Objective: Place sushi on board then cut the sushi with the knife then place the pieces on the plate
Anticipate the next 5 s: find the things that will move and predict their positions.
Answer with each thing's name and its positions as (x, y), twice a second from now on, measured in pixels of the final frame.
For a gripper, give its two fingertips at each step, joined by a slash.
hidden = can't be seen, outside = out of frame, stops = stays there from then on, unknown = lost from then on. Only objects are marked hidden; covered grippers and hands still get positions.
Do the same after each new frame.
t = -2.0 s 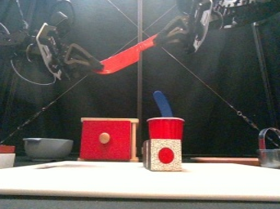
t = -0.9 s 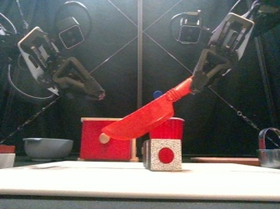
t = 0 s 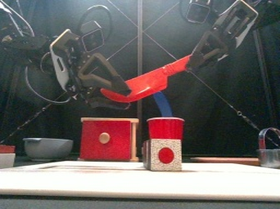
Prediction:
red plastic knife: (147, 84) (147, 82) (146, 85) (149, 91) (150, 92) (155, 101) (160, 111) (165, 117) (167, 121) (169, 126) (170, 126)
left gripper: (130, 92)/(129, 106) (130, 99)/(128, 103) (131, 92)/(129, 105) (133, 89)/(129, 103) (132, 95)/(129, 101) (131, 103)/(129, 105) (133, 110)/(130, 112) (136, 115)/(133, 116) (139, 120)/(136, 121) (141, 125)/(139, 125) (141, 124)/(138, 125)
right gripper: (187, 67)/(187, 70) (188, 67)/(189, 70) (187, 69)/(188, 72) (191, 73)/(191, 77) (192, 73)/(192, 77) (200, 94)/(199, 95) (208, 114)/(206, 113) (213, 122)/(210, 120) (217, 127)/(213, 125) (220, 130)/(215, 129) (220, 131)/(216, 130)

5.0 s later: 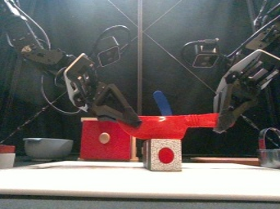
red plastic knife: (170, 126) (170, 128) (169, 133) (168, 138) (167, 140) (162, 132) (164, 126) (168, 122) (171, 124) (171, 128) (167, 140)
left gripper: (141, 124)/(138, 125) (140, 126)/(137, 127) (139, 131)/(136, 132) (137, 137)/(135, 137) (136, 139)/(133, 140) (134, 131)/(132, 132) (135, 125)/(132, 125) (137, 120)/(134, 121) (139, 123)/(137, 124) (140, 127)/(138, 128) (136, 142)/(133, 143)
right gripper: (220, 131)/(216, 130) (220, 135)/(216, 133) (220, 140)/(216, 138) (220, 145)/(215, 143) (219, 147)/(214, 145) (212, 137)/(208, 135) (217, 131)/(212, 129) (224, 127)/(219, 126) (229, 131)/(223, 129) (231, 135)/(225, 133) (225, 143)/(220, 141)

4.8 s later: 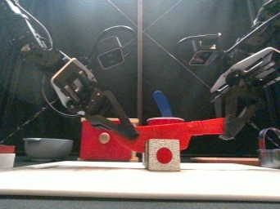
red plastic knife: (169, 134) (164, 148) (164, 119) (167, 119) (169, 120) (171, 123) (172, 124) (170, 122) (169, 124) (170, 134) (172, 143)
left gripper: (138, 136)/(135, 137) (133, 151)/(131, 152) (132, 117)/(129, 118) (135, 118)/(132, 119) (138, 119)/(135, 120) (139, 122)/(136, 122) (140, 122)/(137, 123) (138, 122)/(134, 123) (136, 125)/(133, 126) (136, 135)/(133, 136) (136, 145)/(133, 146)
right gripper: (227, 138)/(221, 137) (222, 149)/(217, 147) (219, 128)/(213, 126) (226, 127)/(221, 125) (232, 127)/(226, 125) (235, 131)/(229, 129) (236, 133)/(230, 131) (233, 129)/(227, 127) (232, 129)/(226, 127) (236, 139)/(230, 137) (241, 149)/(233, 147)

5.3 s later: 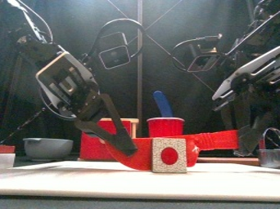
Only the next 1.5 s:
red plastic knife: (173, 149) (188, 121) (202, 93) (211, 76)
left gripper: (136, 151)/(133, 152) (142, 114)/(139, 120) (149, 76)/(145, 89) (153, 54)/(149, 71)
right gripper: (244, 155)/(236, 153) (254, 130)/(246, 128) (264, 105)/(256, 103) (269, 90)/(262, 89)

